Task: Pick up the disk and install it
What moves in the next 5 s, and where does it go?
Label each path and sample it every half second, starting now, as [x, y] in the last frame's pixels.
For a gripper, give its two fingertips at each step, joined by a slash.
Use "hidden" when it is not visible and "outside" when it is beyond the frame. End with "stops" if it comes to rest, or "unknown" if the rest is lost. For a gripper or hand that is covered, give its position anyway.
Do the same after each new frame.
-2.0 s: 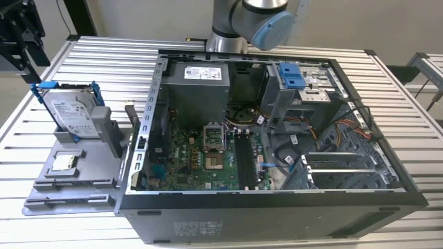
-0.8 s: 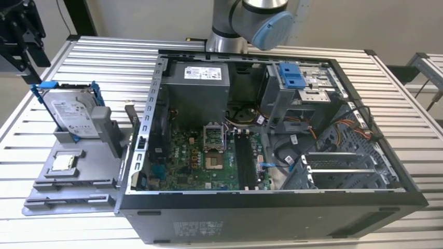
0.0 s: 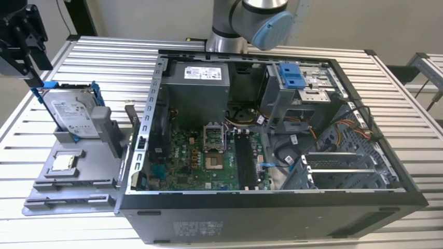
gripper: [48, 63]/[33, 95] [50, 67]/[36, 98] [52, 70]/[39, 101] [53, 72]/[40, 103] [55, 75]/[42, 106] [57, 79]/[44, 110] [59, 82]/[47, 113] [60, 86]/[49, 117] [61, 89]/[50, 119] stops

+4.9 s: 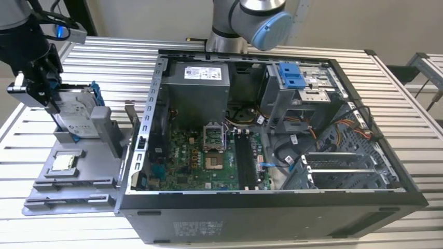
gripper: [62, 90]/[50, 121] [62, 91]/[50, 121] [62, 91]/[51, 121] [59, 109]/[59, 109] stops

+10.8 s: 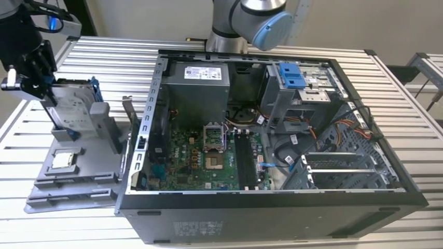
hard disk in blue caddy: [72, 107] [70, 101] [68, 95] [66, 90] [64, 84] [64, 80] [64, 77] [65, 72] [64, 69] stops
gripper: [53, 104]/[53, 104] [50, 99]/[50, 99] [47, 93]/[47, 93] [43, 86]/[43, 86] [41, 81]/[41, 81] [41, 77]/[41, 77] [42, 75]/[42, 75] [39, 69]/[39, 69] [37, 65]/[37, 65] stops

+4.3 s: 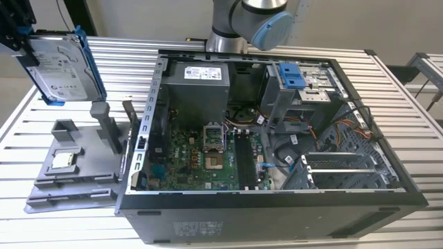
hard disk in blue caddy: [63, 68] [62, 67] [61, 64] [60, 59] [57, 52] [55, 48] [54, 46] [53, 44] [49, 36] [44, 26] [41, 20]
gripper: [37, 65]/[37, 65] [37, 65]/[37, 65] [34, 61]/[34, 61] [31, 55]/[31, 55] [27, 49]/[27, 49] [25, 45]/[25, 45] [23, 42]/[23, 42] [22, 41]/[22, 41] [16, 31]/[16, 31] [9, 19]/[9, 19] [4, 11]/[4, 11]

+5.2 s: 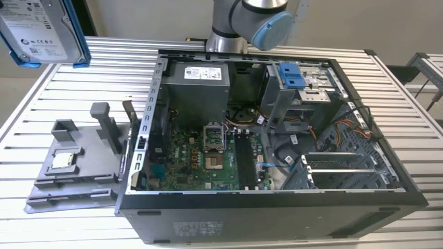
hard disk in blue caddy: [40, 18] [40, 18] [42, 17] [45, 16] [48, 15] [52, 14] [58, 13] [68, 14] [76, 15] [85, 15] [90, 15]
gripper: [4, 10]/[4, 10] [4, 10]/[4, 10] [3, 9]/[3, 9] outside outside [10, 3]/[10, 3] [26, 3]/[26, 3] [39, 4]/[39, 4] [47, 4]/[47, 4] [56, 4]/[56, 4] [65, 5]/[65, 5]

